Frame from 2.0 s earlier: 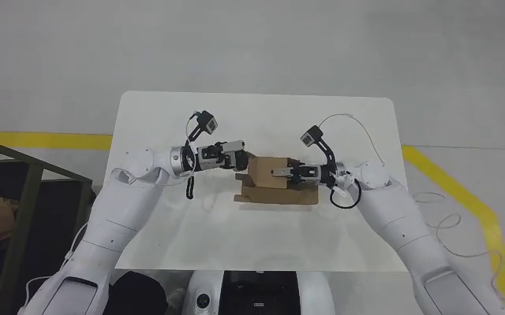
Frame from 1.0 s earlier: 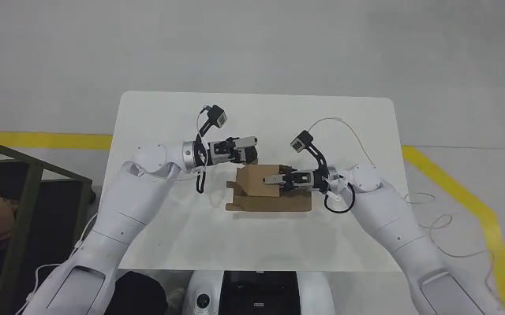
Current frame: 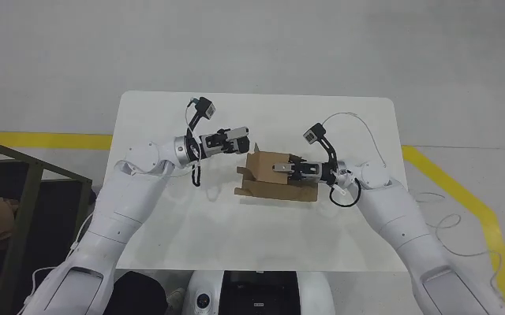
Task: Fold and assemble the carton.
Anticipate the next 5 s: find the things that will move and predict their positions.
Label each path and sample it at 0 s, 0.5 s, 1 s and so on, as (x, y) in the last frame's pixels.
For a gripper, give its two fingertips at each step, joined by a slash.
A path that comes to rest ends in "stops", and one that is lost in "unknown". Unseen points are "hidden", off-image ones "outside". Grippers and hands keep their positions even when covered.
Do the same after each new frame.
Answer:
brown cardboard carton: (275, 176) (280, 168) (289, 158) (289, 153) (287, 148) (285, 147) (285, 147) (284, 147) (287, 152) (291, 165) (284, 174)
robot's left gripper: (249, 142)/(247, 131) (256, 156)/(255, 148) (260, 163)/(258, 153) (269, 171)/(267, 160) (274, 171)/(272, 158) (273, 163)/(270, 149) (272, 166)/(269, 153) (272, 166)/(270, 153) (259, 163)/(256, 148) (240, 148)/(234, 130) (252, 154)/(247, 136)
robot's right gripper: (272, 167)/(272, 167) (278, 159)/(278, 159) (287, 148)/(286, 148) (286, 142)/(286, 142) (285, 138)/(285, 138) (283, 142)/(283, 142) (281, 144)/(281, 144) (277, 146)/(277, 146) (290, 144)/(290, 144) (288, 162)/(288, 162) (282, 172)/(282, 172)

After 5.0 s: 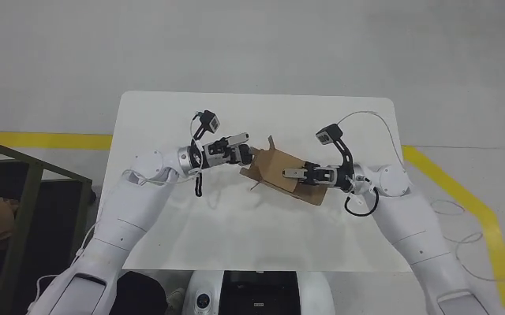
brown cardboard carton: (284, 174) (286, 176) (285, 176) (284, 174) (290, 166) (298, 154) (295, 157) (290, 163) (285, 169) stops
robot's left gripper: (252, 154)/(247, 136) (263, 161)/(254, 141) (265, 159)/(257, 141) (263, 156)/(255, 137) (259, 158)/(250, 139) (259, 166)/(250, 148) (263, 160)/(254, 144) (259, 155)/(249, 139) (263, 158)/(254, 144) stops
robot's right gripper: (282, 172)/(282, 172) (280, 172)/(280, 172) (278, 174)/(277, 174) (276, 174)/(276, 174) (282, 165)/(281, 165) (298, 146)/(297, 146) (284, 155)/(284, 155) (279, 166)/(279, 166) stops

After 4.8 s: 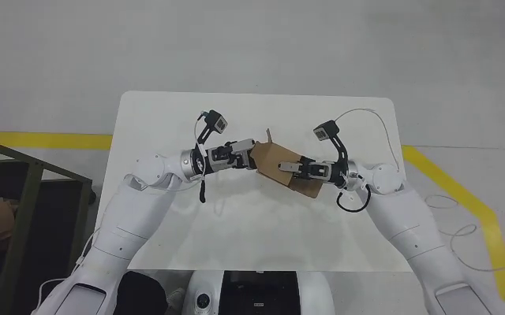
brown cardboard carton: (284, 168) (283, 169) (282, 171) (279, 176) (276, 179) (277, 177) (281, 171) (281, 168) (280, 168) (280, 169) (286, 168)
robot's left gripper: (261, 157)/(252, 143) (263, 160)/(253, 144) (261, 158)/(251, 144) (241, 130)/(225, 116) (254, 136)/(246, 122) (256, 147)/(248, 132) (258, 152)/(250, 139) (261, 155)/(254, 143) (263, 154)/(256, 142) (263, 152)/(256, 141) (244, 143)/(240, 133)
robot's right gripper: (278, 166)/(278, 165) (279, 162)/(279, 162) (280, 159)/(280, 159) (274, 176)/(274, 176) (264, 189)/(264, 189) (274, 174)/(274, 174) (276, 168)/(276, 168) (276, 166)/(276, 166) (274, 167)/(274, 167) (274, 166)/(274, 166) (280, 164)/(280, 164)

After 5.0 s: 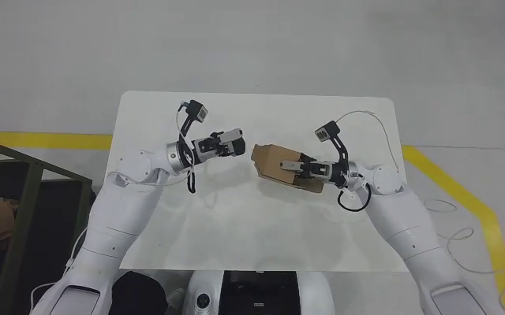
robot's left gripper: (244, 143)/(240, 133) (242, 152)/(256, 159) (235, 150)/(262, 159) (230, 151)/(256, 157) (234, 155)/(258, 158) (236, 153)/(258, 155) (238, 150)/(257, 146) (240, 155)/(259, 151) (242, 160)/(262, 158) (245, 163)/(265, 162) (248, 162)/(268, 161)

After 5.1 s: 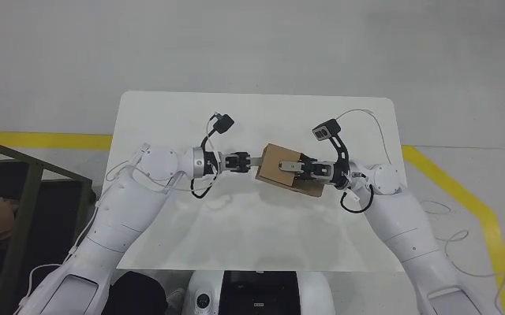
robot's left gripper: (249, 162)/(268, 162) (250, 165)/(269, 165) (252, 165)/(271, 166) (252, 162)/(271, 163) (243, 162)/(262, 162) (248, 165)/(267, 165) (252, 166)/(271, 167) (254, 165)/(272, 166) (238, 156)/(256, 156) (236, 156)/(252, 156) (233, 159)/(245, 157)

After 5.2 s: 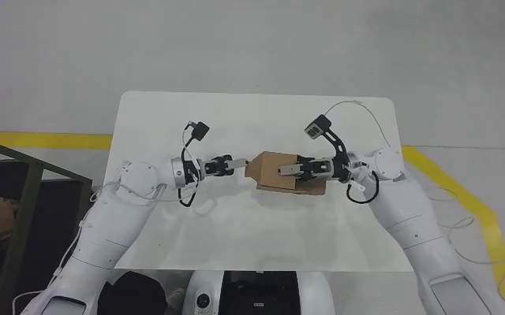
robot's left gripper: (233, 164)/(246, 162) (245, 167)/(261, 166) (245, 167)/(260, 167) (243, 172)/(257, 172) (248, 171)/(262, 172) (235, 163)/(248, 159) (220, 141)/(234, 150) (214, 140)/(230, 156) (214, 140)/(230, 156) (220, 146)/(238, 168) (229, 153)/(251, 190)
robot's right gripper: (278, 171)/(278, 171) (274, 176)/(274, 176) (274, 176)/(273, 176) (272, 174)/(272, 174) (272, 174)/(271, 174) (272, 174)/(272, 174) (268, 169)/(268, 169) (258, 175)/(258, 176) (273, 154)/(281, 163) (288, 157)/(288, 162) (294, 160)/(290, 163)

